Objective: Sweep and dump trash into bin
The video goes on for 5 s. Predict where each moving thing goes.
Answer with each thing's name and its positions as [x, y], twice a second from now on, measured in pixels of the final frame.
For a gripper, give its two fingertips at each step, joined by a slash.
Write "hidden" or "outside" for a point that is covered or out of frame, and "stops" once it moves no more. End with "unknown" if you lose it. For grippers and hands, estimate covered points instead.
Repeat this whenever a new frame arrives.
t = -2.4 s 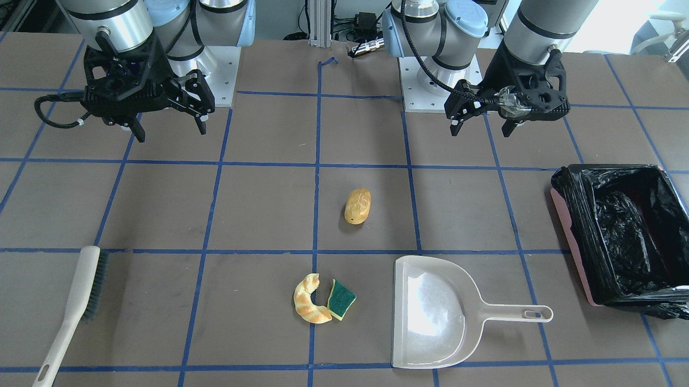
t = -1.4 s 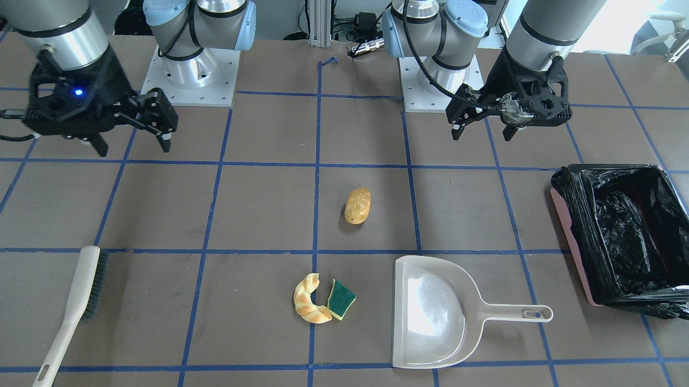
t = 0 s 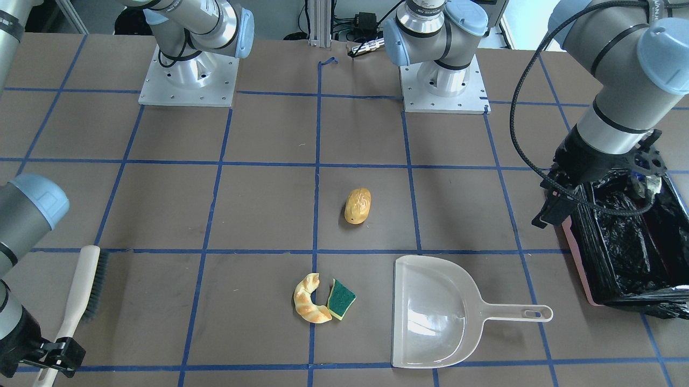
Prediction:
white hand brush: [75, 306] [75, 306] [75, 306] [73, 307] [82, 309] [111, 310] [159, 307] [213, 301] [260, 298] [280, 302] [310, 303]
white dustpan: [444, 312] [444, 312] [444, 312] [444, 312] [444, 312] [444, 312] [439, 309] [432, 306] [426, 304] stops
croissant: [309, 300] [309, 300] [309, 300] [309, 300] [309, 300] [309, 300] [309, 300] [309, 300] [310, 301] [314, 303] [333, 310]
green and yellow sponge: [341, 299] [341, 299] [341, 299] [341, 299] [341, 299] [341, 299] [341, 299] [341, 299] [341, 299] [341, 300] [360, 310]
robot's left gripper: [544, 191]/[537, 225] [542, 219]/[547, 260] [526, 260]/[537, 303] [524, 289]/[535, 333] [518, 298]/[528, 341] [513, 291]/[520, 330] [509, 302]/[512, 317] [503, 301]/[504, 317] [493, 300]/[494, 315] stops
robot's right gripper: [72, 374]/[16, 373] [78, 360]/[29, 362] [77, 357]/[43, 359] [69, 358]/[46, 359] [60, 359]/[45, 360] [76, 369]/[61, 368] [172, 361]/[158, 359] [227, 348]/[214, 345] [250, 343]/[237, 339] [273, 347]/[261, 344] [297, 353]/[285, 349]

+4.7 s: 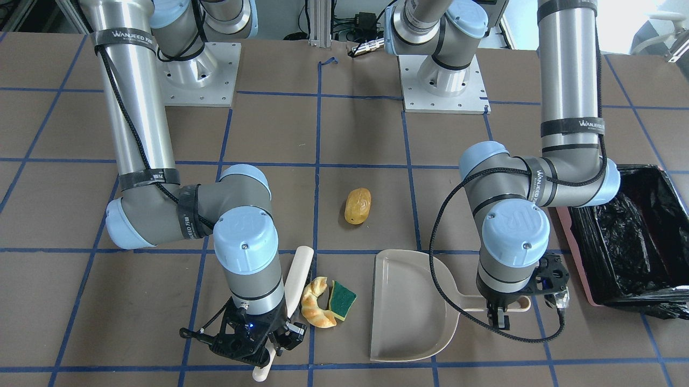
white hand brush: [289, 304] [326, 303] [347, 298] [334, 286] [322, 274] [309, 265] [295, 259] [281, 252] [279, 254] [286, 262] [294, 271]
white dustpan: [423, 306] [423, 306] [423, 306] [423, 306] [423, 306] [421, 304] [418, 300] [415, 296] stops
croissant: [315, 304] [346, 314] [368, 321] [372, 322] [377, 324] [376, 322] [372, 318] [367, 314] stops
green and yellow sponge: [341, 300] [373, 317] [395, 331] [397, 335] [399, 340] [397, 340] [394, 336] stops
robot's left gripper: [491, 299]/[493, 315] [492, 300]/[494, 316] [492, 301]/[494, 316] [493, 301]/[494, 316] [493, 301]/[494, 316] [492, 299]/[494, 314] [483, 287]/[484, 302] [482, 288]/[483, 303] stops
robot's right gripper: [282, 351]/[269, 347] [314, 353]/[302, 349] [356, 343]/[343, 339] [377, 332]/[364, 328] [335, 324]/[322, 321] [276, 298]/[263, 294] [253, 266]/[241, 262] [260, 277]/[248, 273] [271, 315]/[258, 312] [276, 321]/[263, 317] [283, 316]/[271, 312]

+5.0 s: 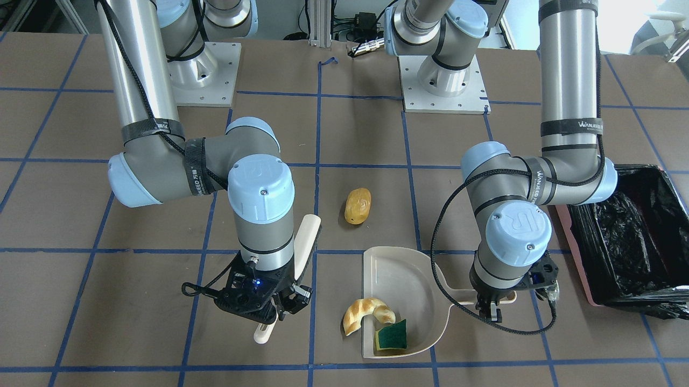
white hand brush: [294, 271] [296, 269] [305, 279] [318, 298] [331, 314] [347, 312] [362, 299] [367, 286] [352, 269] [336, 252] [321, 240]
white dustpan: [412, 301] [411, 303] [412, 303] [414, 301] [417, 299] [417, 299] [419, 300] [422, 296] [429, 283] [435, 269] [435, 256]
croissant: [366, 313] [365, 316] [367, 317] [369, 317] [372, 317] [374, 318] [377, 318] [381, 314] [385, 300] [390, 287] [389, 273]
green and yellow sponge: [391, 335] [391, 339] [393, 339] [396, 338] [398, 336] [398, 335] [401, 337] [405, 333] [413, 318] [420, 304] [420, 290]
robot's left gripper: [479, 292]/[481, 307] [477, 293]/[480, 308] [477, 294]/[480, 309] [480, 291]/[483, 306] [481, 288]/[484, 303] [481, 289]/[484, 303] [482, 290]/[485, 304] [486, 287]/[489, 302] [497, 278]/[500, 292] [498, 263]/[501, 277] [497, 246]/[500, 260]
robot's right gripper: [283, 316]/[270, 312] [284, 312]/[272, 308] [294, 321]/[281, 317] [307, 345]/[294, 342] [324, 361]/[311, 357] [336, 360]/[324, 354] [348, 353]/[336, 347] [353, 328]/[342, 321] [347, 309]/[335, 302] [327, 298]/[315, 291] [305, 284]/[294, 278]

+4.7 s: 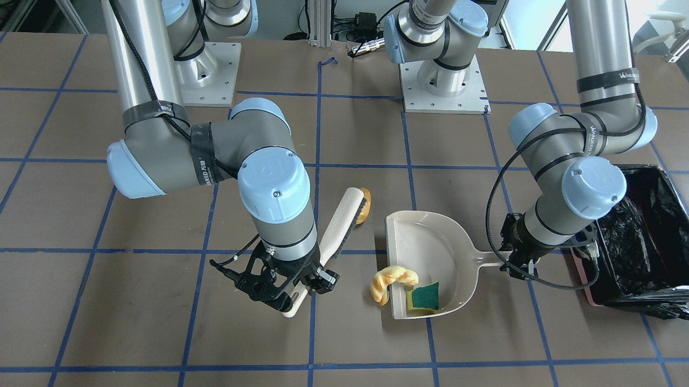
white hand brush: [329, 245] [315, 235] [307, 228] [310, 227] [315, 224] [320, 220] [326, 216] [331, 221] [342, 229] [361, 236] [380, 243]
white dustpan: [438, 263] [433, 250] [429, 241] [429, 237] [429, 236] [430, 239] stops
yellow-brown potato: [357, 206] [357, 206] [357, 206] [357, 206] [358, 206] [359, 206] [360, 206] [365, 209] [380, 214] [399, 217] [419, 220]
croissant: [392, 282] [387, 267] [383, 257] [381, 252] [380, 250] [380, 250] [380, 250] [380, 250] [385, 251] [394, 253] [404, 255]
green and yellow sponge: [423, 298] [418, 284] [414, 273] [412, 268] [411, 266] [412, 268] [412, 270] stops
robot's left gripper: [500, 255]/[503, 269] [493, 239]/[496, 253] [488, 236]/[491, 248] [487, 233]/[489, 245] [487, 235]/[489, 246] [497, 238]/[499, 249] stops
robot's right gripper: [315, 290]/[303, 285] [299, 279]/[288, 274] [293, 272]/[282, 267] [295, 269]/[284, 264] [298, 262]/[288, 258] [306, 252]/[296, 248] [313, 251]/[303, 247] [318, 258]/[308, 254] [330, 271]/[319, 266] [348, 278]/[338, 274] [369, 281]/[359, 276]

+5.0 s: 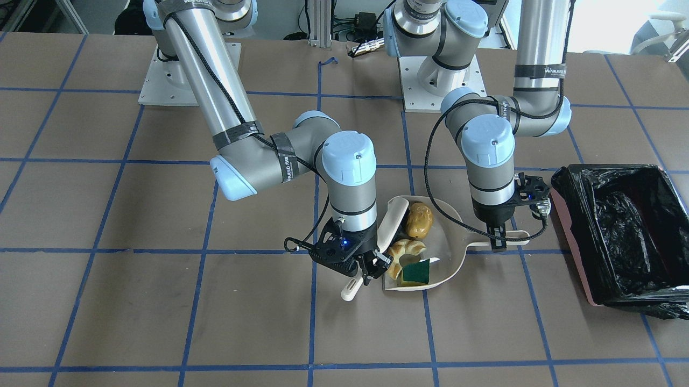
white hand brush: [380, 243] [361, 238] [342, 233] [286, 236] [198, 249] [131, 273] [98, 288] [77, 299] stops
white dustpan: [432, 243] [433, 243] [433, 244] [435, 239] [447, 229] [525, 221] [599, 207] [671, 190] [686, 196] [687, 209] [687, 224]
yellow-brown potato: [419, 220] [424, 223] [429, 225] [433, 220] [445, 210] [519, 201] [594, 188] [671, 173] [682, 177] [676, 186] [649, 199]
croissant: [404, 255] [408, 256] [413, 256] [417, 252] [428, 242] [502, 233] [577, 218] [652, 200] [672, 206] [678, 218] [658, 222]
green and yellow sponge: [415, 273] [418, 272] [422, 271] [425, 268] [437, 263] [514, 257] [589, 241] [663, 220] [682, 225] [686, 236] [687, 244]
robot's left gripper: [496, 239]/[498, 251] [497, 240]/[499, 252] [498, 241]/[500, 252] [492, 237]/[493, 250] [509, 233]/[511, 246] [589, 231]/[594, 246] outside outside outside outside outside
robot's right gripper: [369, 281]/[358, 276] [382, 273]/[372, 268] [349, 272]/[337, 268] [287, 277]/[275, 274] [196, 296]/[182, 295] [121, 321]/[107, 320] [73, 350]/[59, 349] [67, 351]/[52, 351] [59, 351]/[45, 350] [63, 349]/[49, 348] [65, 347]/[51, 346]

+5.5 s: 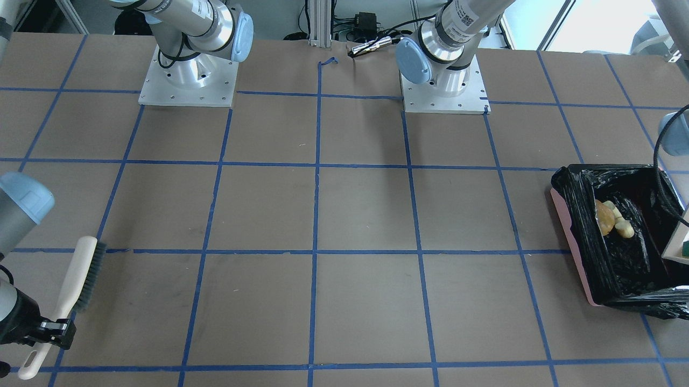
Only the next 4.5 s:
white dustpan: [687, 240] hidden hidden hidden hidden hidden hidden [540, 236] [518, 253] [475, 285]
green and yellow sponge: [686, 249] hidden hidden hidden [642, 232] hidden hidden hidden hidden [642, 232]
robot's left gripper: outside outside outside outside outside outside outside [680, 230]/[680, 246] [592, 262]/[594, 277] [544, 293]/[546, 308]
robot's right gripper: [70, 346]/[44, 345] [64, 344]/[34, 343] [64, 310]/[32, 309] [122, 234]/[86, 234] [155, 172]/[116, 173] [152, 165]/[113, 166] [147, 172]/[106, 173] [149, 161]/[108, 162] [144, 159]/[115, 159] [157, 153]/[97, 149]

